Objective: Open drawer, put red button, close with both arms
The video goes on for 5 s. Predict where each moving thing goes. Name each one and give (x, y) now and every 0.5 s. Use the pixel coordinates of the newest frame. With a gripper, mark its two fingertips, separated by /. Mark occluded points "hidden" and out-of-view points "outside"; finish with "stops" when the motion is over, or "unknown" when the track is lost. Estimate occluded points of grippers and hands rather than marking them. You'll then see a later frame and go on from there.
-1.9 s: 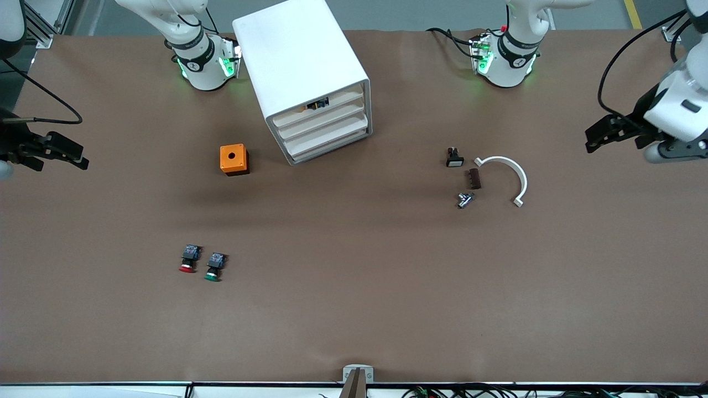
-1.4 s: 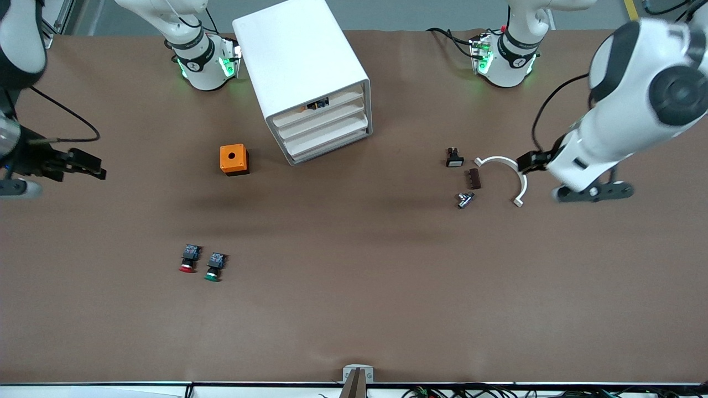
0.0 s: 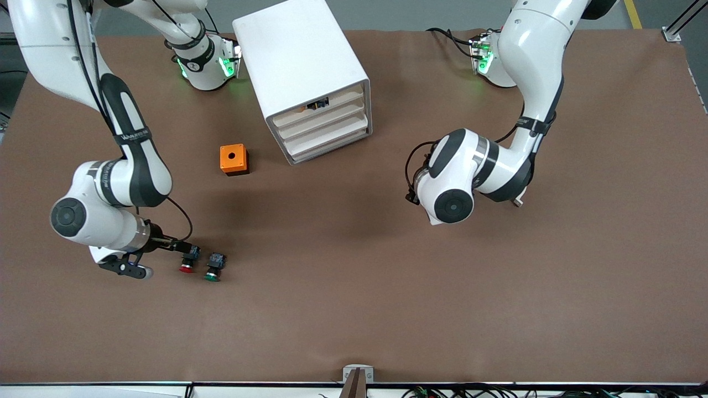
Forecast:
red push button: (189, 259) (189, 259) (189, 259) (190, 262) (189, 262) (196, 247) (231, 220) (289, 184) (321, 165) (334, 162) (335, 164)
white drawer: (308, 93) (308, 93) (308, 93) (308, 93) (309, 96) (318, 114) (333, 140) stops
robot's left gripper: (411, 184)/(425, 157) (379, 169)/(383, 141) (351, 156)/(350, 136) (334, 136)/(330, 122) (326, 120)/(324, 113) (336, 137)/(335, 134) (350, 163)/(349, 158) (358, 182)/(357, 159) (389, 209)/(391, 180) (402, 219)/(410, 189) (404, 226)/(420, 197)
robot's right gripper: (160, 241)/(188, 248) (174, 244)/(200, 252) (187, 247)/(200, 250) (188, 249)/(199, 252) (184, 250)/(196, 253) (194, 229)/(206, 234) (240, 199)/(252, 208) (302, 159)/(311, 171) (337, 142)/(344, 154) (343, 145)/(349, 157) (327, 151)/(339, 180)

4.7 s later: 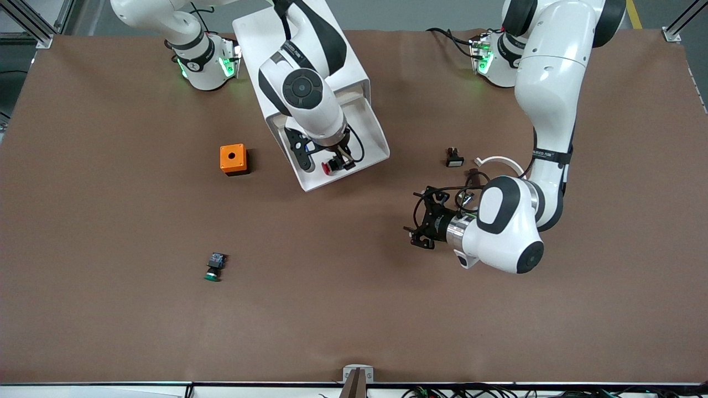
red push button: (335, 165) (336, 164) (336, 164) (336, 164) (327, 146) (318, 125) (315, 118) stops
white drawer: (333, 140) (333, 140) (333, 140) (333, 140) (323, 122) (311, 100) (308, 93) stops
robot's left gripper: (405, 226)/(414, 195) (399, 228)/(418, 202) (357, 213)/(382, 194) (338, 192)/(364, 176) (328, 173)/(355, 159) (313, 147)/(338, 132) (316, 149)/(342, 134) (385, 210)/(410, 187) (465, 217)/(497, 196) (544, 188)/(585, 177) (581, 147)/(627, 142)
robot's right gripper: (340, 143)/(349, 161) (298, 165)/(313, 194) (216, 190)/(241, 213) (129, 199)/(160, 213) (71, 181)/(110, 187) (54, 175)/(96, 177) (55, 174)/(97, 176) (55, 174)/(97, 176) (54, 174)/(96, 176) (50, 169)/(93, 171) (51, 166)/(94, 168)

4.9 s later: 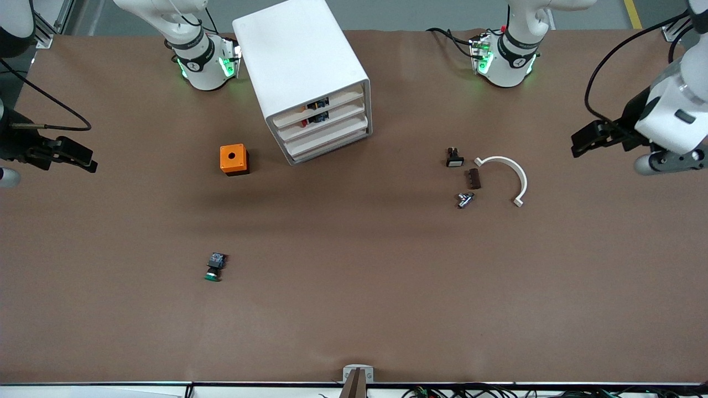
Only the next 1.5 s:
robot's left gripper: (574, 154)/(621, 148) (578, 127)/(624, 123) stops

